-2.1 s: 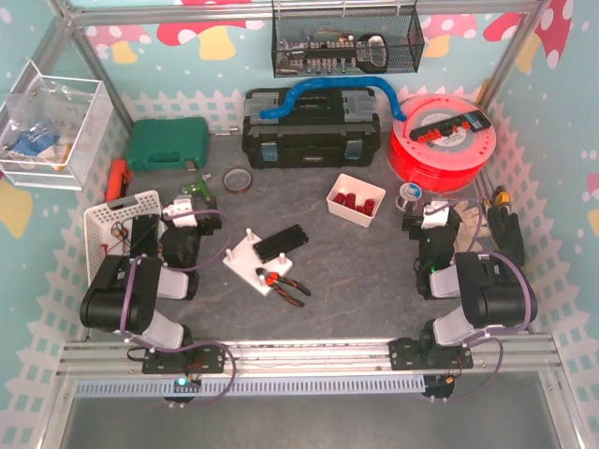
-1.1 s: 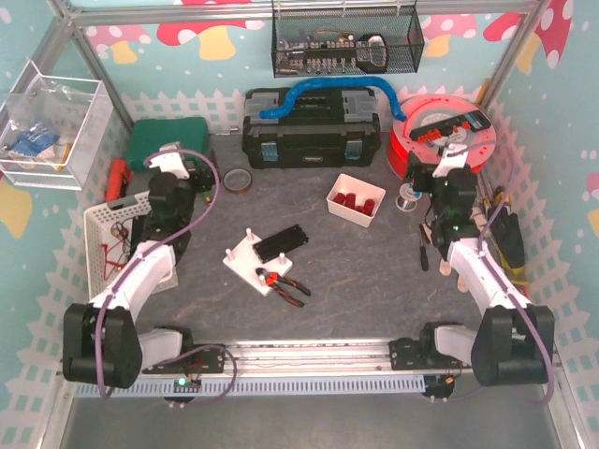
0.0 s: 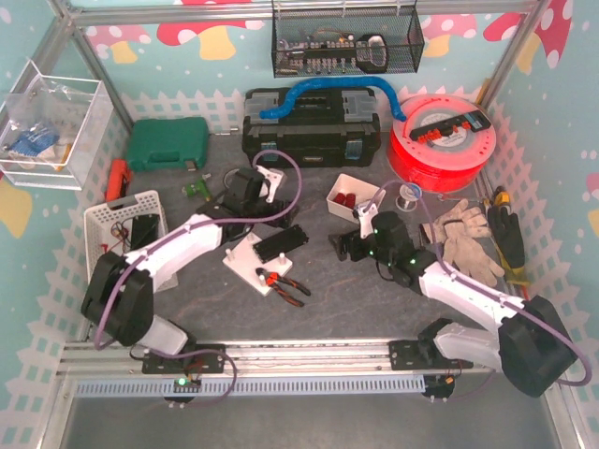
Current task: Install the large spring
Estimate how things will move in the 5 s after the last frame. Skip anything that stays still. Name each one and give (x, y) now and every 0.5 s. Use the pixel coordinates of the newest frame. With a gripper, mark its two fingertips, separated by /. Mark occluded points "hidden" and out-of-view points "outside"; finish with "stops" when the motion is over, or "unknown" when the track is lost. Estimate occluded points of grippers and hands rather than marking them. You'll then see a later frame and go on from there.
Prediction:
black aluminium profile: (280, 243) (280, 243) (280, 243) (280, 243) (280, 243) (284, 228) (286, 203) (281, 190) stops
robot's left gripper: (272, 201)/(298, 210) (279, 225)/(298, 238) (285, 224)/(303, 240) (287, 226)/(304, 244) (286, 232)/(300, 247) (289, 228)/(300, 242) (294, 182)/(304, 199) (291, 182)/(296, 200) (294, 178)/(298, 197) (288, 153)/(302, 181) (255, 147)/(291, 158)
robot's right gripper: (330, 236)/(359, 224) (350, 225)/(383, 217) (352, 224)/(386, 218) (352, 225)/(386, 218) (353, 224)/(387, 218) (354, 223)/(389, 218) (355, 223)/(389, 218) (354, 224)/(388, 219) (354, 225)/(388, 219) (350, 228)/(384, 221) (312, 246)/(334, 228)

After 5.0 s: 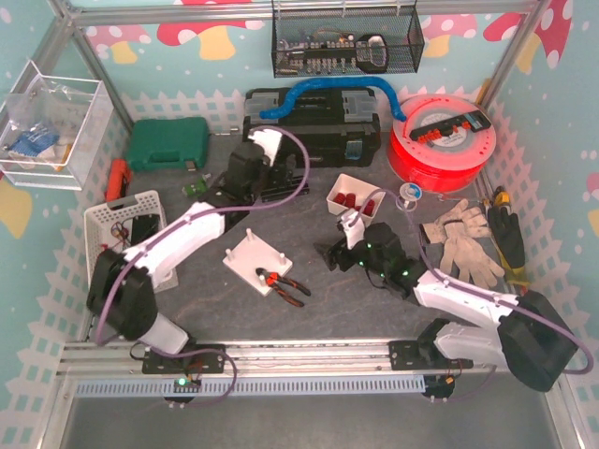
orange and black pliers: (283, 285) (283, 285) (283, 285) (283, 285) (283, 283) (285, 275) (330, 261) (391, 252) (420, 255) stops
robot's left gripper: (258, 146)/(293, 158) (239, 199)/(269, 197) (222, 209)/(250, 200) (223, 207)/(250, 199) (223, 207)/(250, 199) (219, 210)/(246, 201) (237, 213)/(263, 210) (243, 214)/(269, 216) (241, 212)/(268, 214) (242, 211)/(270, 215) (250, 215)/(279, 223)
robot's right gripper: (315, 245)/(338, 227) (289, 276)/(296, 263) (286, 284)/(292, 272) (286, 285)/(290, 276) (287, 284)/(289, 279) (288, 276)/(290, 271) (325, 239)/(329, 237) (395, 246)/(400, 248) (422, 258)/(427, 262) (410, 232)/(429, 243) (368, 188)/(383, 188)

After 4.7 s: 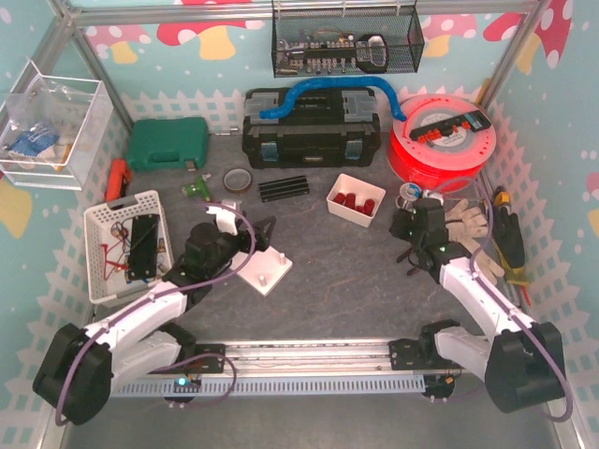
large red spring: (369, 207) (369, 207) (369, 207) (369, 207) (369, 207) (365, 198) (344, 205) (326, 217) (314, 227) (312, 228) (311, 231)
robot's left gripper: (246, 213)/(274, 219) (249, 214)/(278, 222) (247, 214)/(276, 222) (246, 214)/(276, 222) (246, 214)/(276, 221) (236, 210)/(267, 214) (266, 217)/(282, 229) (298, 217)/(312, 238) (308, 222)/(316, 235) (311, 222)/(319, 236) (311, 226)/(316, 235)
robot's right gripper: (395, 213)/(414, 220) (356, 187)/(371, 186) (356, 196)/(371, 194) (357, 201)/(371, 199) (358, 201)/(368, 199) (359, 191)/(369, 189) (345, 187)/(355, 184) (314, 217)/(322, 212) (305, 222)/(313, 218) (304, 225)/(312, 221) (299, 228)/(313, 221)

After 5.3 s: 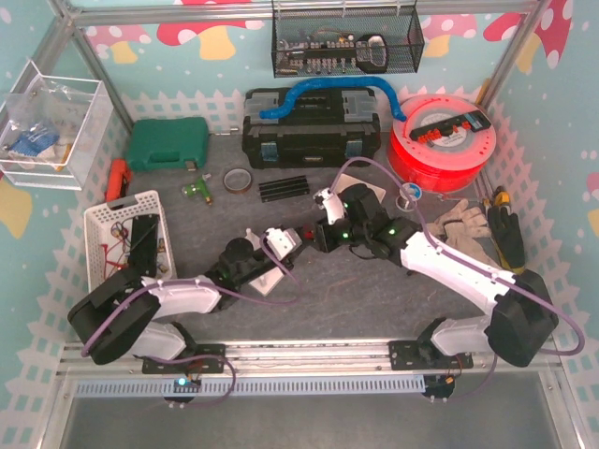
large red spring: (310, 234) (310, 229) (307, 226) (303, 230) (284, 247) (281, 254) hidden (281, 256) stops
robot's left gripper: (307, 230)/(313, 238) (304, 220)/(315, 235) (301, 219)/(314, 234) (219, 201)/(245, 201) (195, 211)/(222, 199) (197, 215)/(223, 203) (197, 217)/(224, 205) (220, 221)/(246, 213) (227, 219)/(253, 213) (226, 214)/(252, 208) (224, 212)/(251, 207)
robot's right gripper: (300, 234)/(308, 230) (308, 224)/(315, 220) (304, 220)/(312, 215) (298, 229)/(305, 223) (280, 247)/(287, 241) (277, 252)/(284, 246) (272, 258)/(285, 248) (304, 199)/(321, 191) (352, 193)/(363, 189) (347, 200)/(359, 196) (348, 200)/(358, 197)

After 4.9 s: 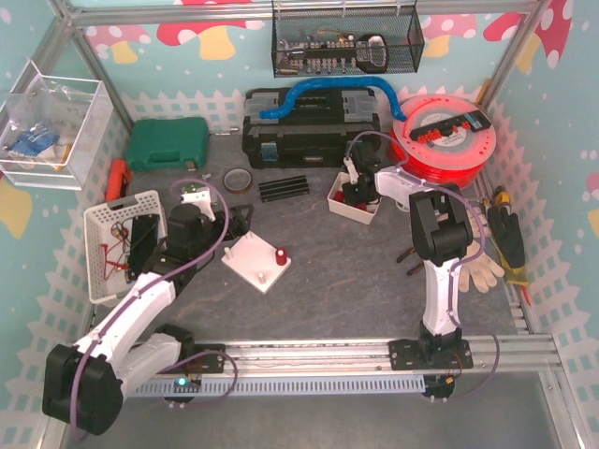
large red spring: (350, 200) (350, 200) hidden hidden (316, 227) (309, 231) (303, 233) (302, 234) (297, 231) (278, 219) hidden
robot's left gripper: (225, 213)/(251, 207) (223, 212)/(249, 206) (218, 213)/(246, 205) (239, 196)/(257, 194) (278, 219)/(291, 223) (298, 224)/(309, 229) (302, 230)/(312, 234) (306, 232)/(311, 234) (303, 230)/(309, 231) (266, 216)/(273, 216) (238, 216)/(248, 216)
robot's right gripper: (347, 200)/(359, 197) (349, 198)/(357, 195) (350, 185)/(359, 183) (321, 192)/(328, 185) (309, 228)/(314, 218) (301, 234)/(306, 223) (299, 236)/(304, 225) (299, 236)/(304, 226) (300, 242)/(313, 217) (310, 234)/(337, 205) (325, 224)/(357, 204)

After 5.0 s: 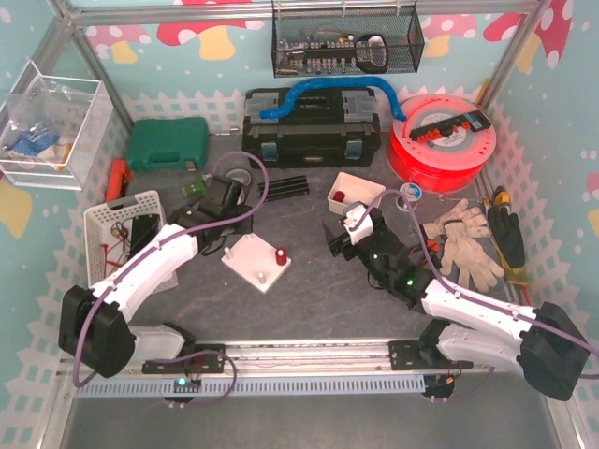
robot's left gripper: (239, 216)/(248, 216) (237, 218)/(246, 219) (239, 219)/(248, 219) (241, 217)/(250, 217) (240, 218)/(249, 218) (240, 221)/(249, 221) (243, 224)/(252, 225) (233, 217)/(263, 218) (240, 196)/(273, 200) (244, 221)/(278, 234) (244, 201)/(281, 212)
robot's right gripper: (324, 224)/(357, 204) (326, 224)/(359, 205) (326, 225)/(359, 205) (326, 225)/(359, 205) (325, 225)/(358, 205) (325, 225)/(358, 205) (326, 225)/(359, 205) (328, 213)/(362, 196) (351, 182)/(368, 175) (346, 182)/(357, 178) (349, 180)/(366, 181)

